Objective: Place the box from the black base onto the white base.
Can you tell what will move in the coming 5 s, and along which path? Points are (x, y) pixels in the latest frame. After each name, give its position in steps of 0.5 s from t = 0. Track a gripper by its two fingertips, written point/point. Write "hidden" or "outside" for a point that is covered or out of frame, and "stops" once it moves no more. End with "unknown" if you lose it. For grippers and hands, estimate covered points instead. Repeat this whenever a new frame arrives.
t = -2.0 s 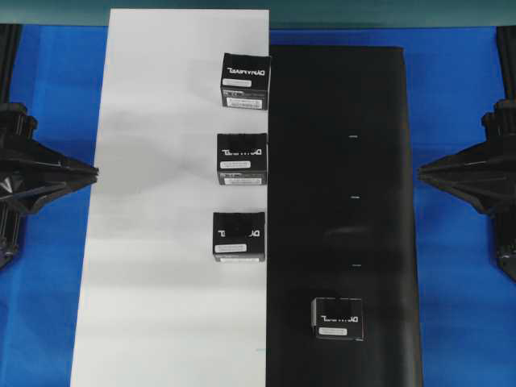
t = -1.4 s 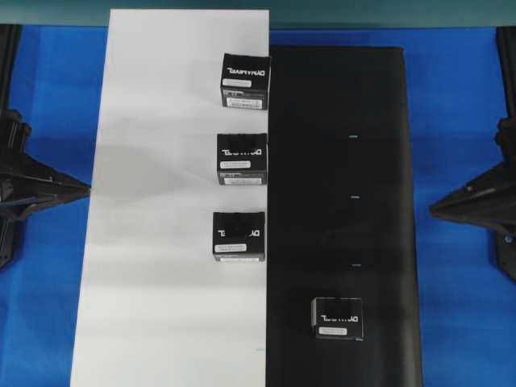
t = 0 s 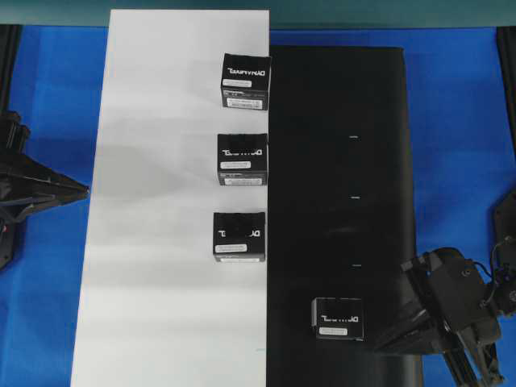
robot's right gripper: (382, 357)/(380, 352) (398, 323)/(396, 318) (393, 315)/(391, 310) (405, 349)/(390, 291) (395, 385)/(381, 322) (381, 346)/(384, 283) (368, 349)/(375, 286) (362, 353)/(368, 290) (343, 354)/(347, 292) (335, 350)/(338, 289) (333, 341)/(335, 305)

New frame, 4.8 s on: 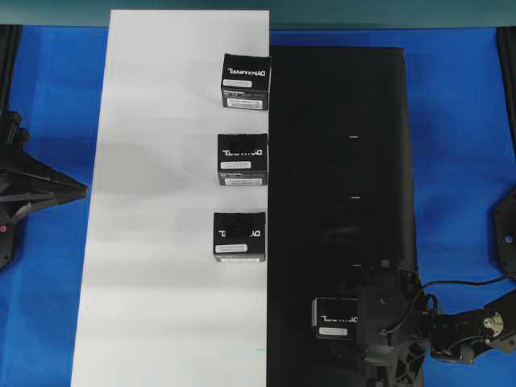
black Dynamixel box: (338, 318) (337, 319) (342, 311) (332, 304) (299, 314) (267, 325) (245, 328) (238, 329) (238, 330) (239, 327) (240, 320)
robot's right gripper: (333, 351)/(336, 295) (333, 342)/(335, 308) (337, 335)/(339, 300) (328, 328)/(331, 291) (308, 337)/(312, 297) (262, 353)/(267, 311) (241, 353)/(245, 312) (234, 352)/(239, 311) (236, 355)/(239, 314) (235, 365)/(240, 294) (234, 364)/(238, 291)

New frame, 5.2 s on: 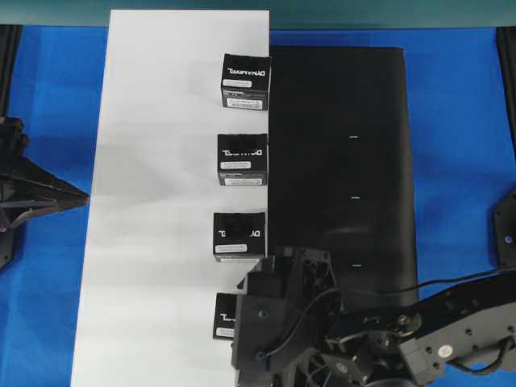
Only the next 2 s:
robot's right gripper: (234, 355)/(240, 282) (255, 358)/(259, 275) (300, 369)/(292, 283) (339, 354)/(326, 269) (360, 350)/(344, 265)

